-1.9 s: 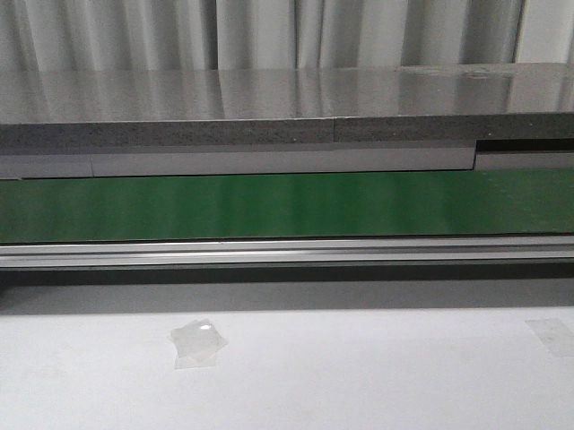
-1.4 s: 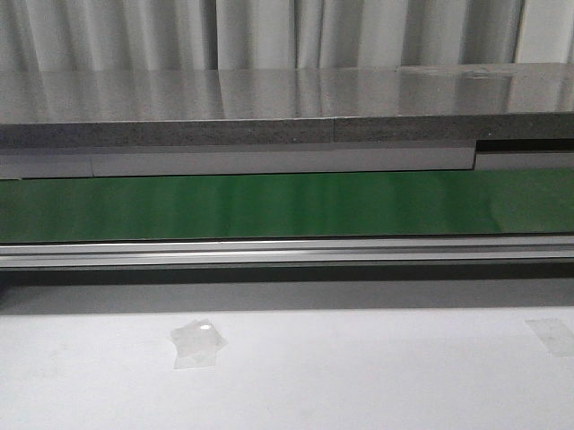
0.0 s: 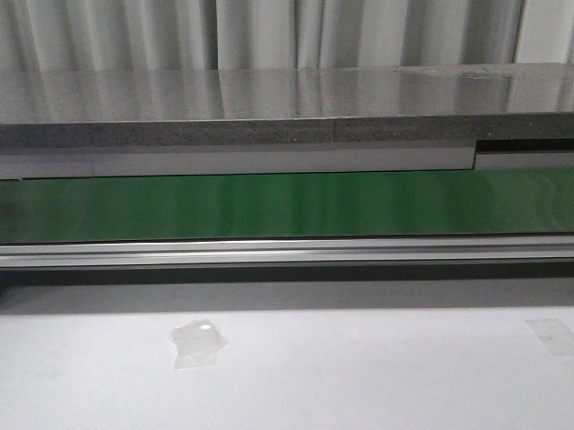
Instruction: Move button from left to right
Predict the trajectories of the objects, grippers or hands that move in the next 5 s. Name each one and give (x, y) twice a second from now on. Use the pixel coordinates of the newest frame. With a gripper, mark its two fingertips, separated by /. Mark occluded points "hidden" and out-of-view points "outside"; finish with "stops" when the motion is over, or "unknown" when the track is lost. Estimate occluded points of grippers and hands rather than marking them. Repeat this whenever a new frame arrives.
black push button with yellow cap: hidden (3, 196) (37, 198) (78, 198) (124, 198) (170, 197) (215, 196) (261, 195) (307, 194) (353, 193) (400, 193)
robot's right gripper: outside outside outside outside outside outside outside outside outside outside (497, 82)/(565, 90)

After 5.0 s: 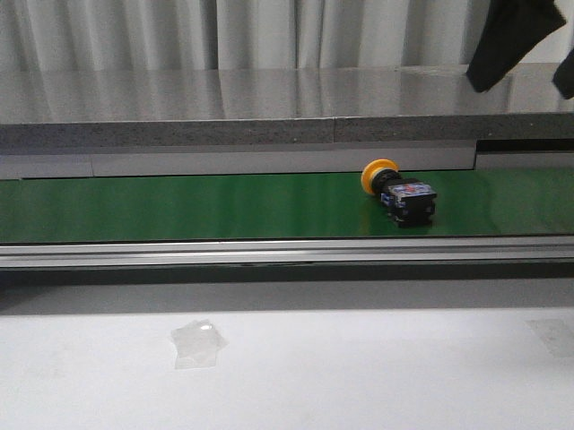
black push button with yellow cap: (400, 193) (447, 193) (479, 193) (493, 191) hidden hidden hidden hidden hidden hidden hidden
robot's right gripper: (497, 82)/(565, 90) (455, 143)/(516, 146) (460, 194)/(514, 192) (482, 196)/(515, 194) outside outside outside outside outside outside outside

